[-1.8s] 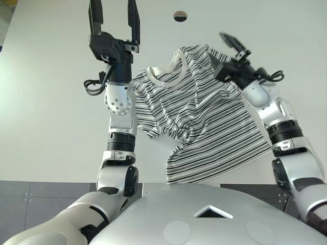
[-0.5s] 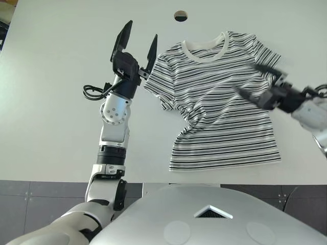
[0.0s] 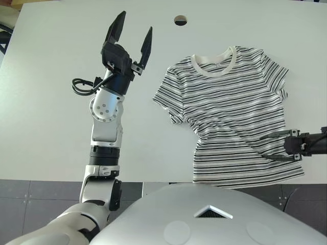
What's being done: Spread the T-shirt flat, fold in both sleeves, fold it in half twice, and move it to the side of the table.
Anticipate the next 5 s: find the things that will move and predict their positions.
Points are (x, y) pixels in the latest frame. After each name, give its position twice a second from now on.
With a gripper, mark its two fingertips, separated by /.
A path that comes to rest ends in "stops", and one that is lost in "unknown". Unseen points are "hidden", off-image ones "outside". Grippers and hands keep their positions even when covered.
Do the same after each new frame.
black and white striped T-shirt: (233, 116) (232, 116) (233, 116) (233, 116) (229, 115) (199, 106) (183, 101) (186, 102) stops
left gripper: (125, 11)/(152, 27) (140, 63)/(157, 73) (149, 97)/(161, 100) (156, 100)/(161, 101) (151, 99)/(153, 99) (123, 86)/(125, 85) (117, 74)/(119, 73) (134, 66)/(136, 66) (151, 59)/(153, 58) (147, 59)/(154, 62) (144, 60)/(156, 66)
right gripper: (260, 138)/(261, 156) (266, 63)/(254, 91) (242, 67)/(233, 91) (242, 65)/(233, 89) (242, 65)/(233, 89) (242, 66)/(233, 90) (244, 62)/(234, 83) (247, 56)/(235, 70) (249, 50)/(237, 57) (244, 56)/(237, 61) (240, 63)/(237, 65)

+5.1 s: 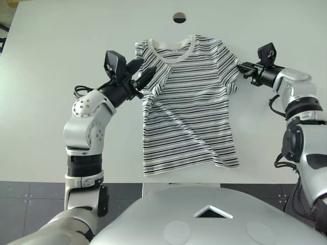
black and white striped T-shirt: (188, 103) (188, 103) (186, 105) (186, 106) (186, 107) (186, 107) (186, 107) (186, 107) (186, 107) (189, 110) (184, 98)
left gripper: (144, 60)/(156, 66) (150, 68)/(161, 83) (164, 89)/(169, 104) (165, 91)/(170, 107) (152, 122)/(153, 135) (143, 154)/(138, 167) (155, 161)/(147, 173) (161, 161)/(154, 172) (158, 162)/(155, 166) (169, 157)/(165, 161) (147, 112)/(147, 116)
right gripper: (239, 65)/(237, 66) (233, 54)/(230, 55) (204, 66)/(201, 67) (199, 75)/(196, 80) (229, 111)/(227, 117) (250, 142)/(251, 153) (244, 143)/(246, 152) (230, 149)/(234, 157) (226, 157)/(229, 160) (232, 161)/(236, 164) (229, 104)/(231, 108)

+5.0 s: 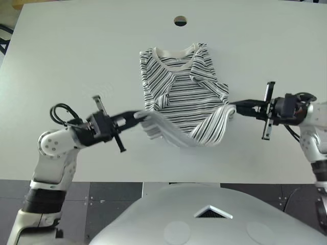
black and white striped T-shirt: (184, 98) (178, 79) (180, 77) (184, 79) (188, 81) (188, 90) (188, 92) (189, 92) (189, 92) (189, 98) (189, 105)
left gripper: (147, 112)/(147, 116) (125, 42)/(127, 45) (123, 38)/(129, 44) (143, 56)/(145, 60) (164, 73)/(161, 77) (145, 53)/(146, 60) (152, 104)/(152, 114) (167, 113)/(164, 124) (171, 114)/(167, 120) (165, 110)/(164, 116) (159, 104)/(161, 112)
right gripper: (229, 104)/(231, 108) (223, 45)/(222, 49) (228, 37)/(222, 44) (213, 68)/(212, 77) (197, 99)/(201, 109) (204, 104)/(206, 118) (227, 110)/(228, 124) (210, 105)/(216, 115) (204, 108)/(210, 111) (206, 102)/(210, 107) (208, 94)/(210, 103)

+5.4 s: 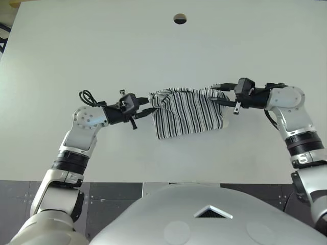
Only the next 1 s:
black and white striped T-shirt: (189, 111) (188, 107) (226, 83)
left gripper: (154, 100)/(157, 108) (136, 73)/(142, 79) (135, 59)/(142, 65)
right gripper: (210, 87)/(210, 99) (195, 61)/(191, 76) (224, 71)/(224, 80)

